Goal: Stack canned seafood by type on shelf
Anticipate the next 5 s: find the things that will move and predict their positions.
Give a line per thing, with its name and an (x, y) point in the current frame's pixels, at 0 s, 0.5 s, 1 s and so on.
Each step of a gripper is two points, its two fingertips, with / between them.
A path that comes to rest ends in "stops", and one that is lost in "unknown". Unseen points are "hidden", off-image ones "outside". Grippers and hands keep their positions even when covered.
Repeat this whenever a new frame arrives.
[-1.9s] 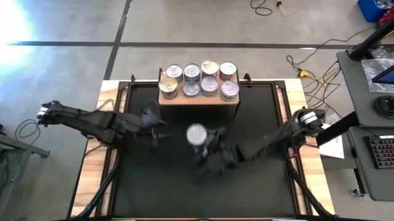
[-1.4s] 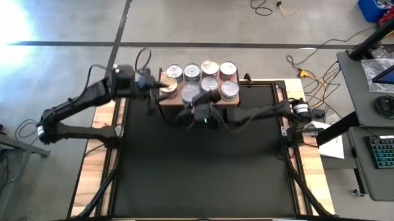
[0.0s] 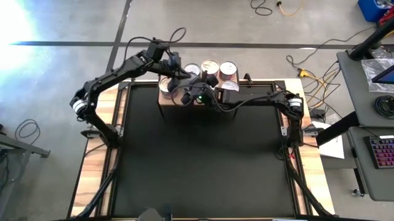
left gripper: (190, 77)/(191, 76) (190, 80)/(191, 79) (189, 83)/(191, 82) (187, 86)/(188, 84) (186, 87)/(188, 85) (186, 87)/(187, 85) (187, 87)/(188, 85) (183, 83)/(185, 81) (177, 74)/(178, 72) (175, 66)/(175, 64) (184, 65)/(184, 64)
right gripper: (185, 85)/(201, 76) (186, 86)/(201, 77) (186, 87)/(201, 79) (184, 88)/(198, 79) (182, 90)/(196, 80) (181, 90)/(195, 80) (181, 91)/(195, 80) (181, 88)/(191, 77) (184, 89)/(191, 78) (189, 91)/(192, 83) (199, 95)/(200, 93)

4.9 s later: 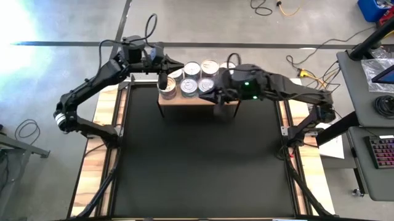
left gripper: (184, 66)/(184, 64) (181, 71)/(181, 69) (169, 103)/(169, 101) (151, 96)/(151, 94) (143, 97)/(143, 95) (137, 100)/(137, 98) (141, 118)/(141, 116) (150, 123)/(150, 121) (158, 133)/(158, 131) (159, 135)/(159, 133) (159, 130)/(159, 128)
right gripper: (198, 97)/(199, 95) (205, 95)/(206, 93) (215, 127)/(215, 125) (220, 134)/(220, 131) (224, 134)/(224, 132) (233, 130)/(233, 128) (248, 129)/(248, 127) (258, 122)/(258, 120) (256, 123)/(256, 121) (256, 127)/(256, 126) (255, 126)/(255, 125)

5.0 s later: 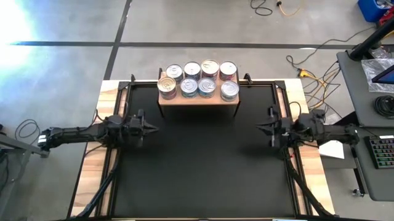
right gripper: (255, 126)/(255, 125) (253, 131)/(253, 130) (251, 136)/(251, 134) (248, 137)/(248, 135) stops

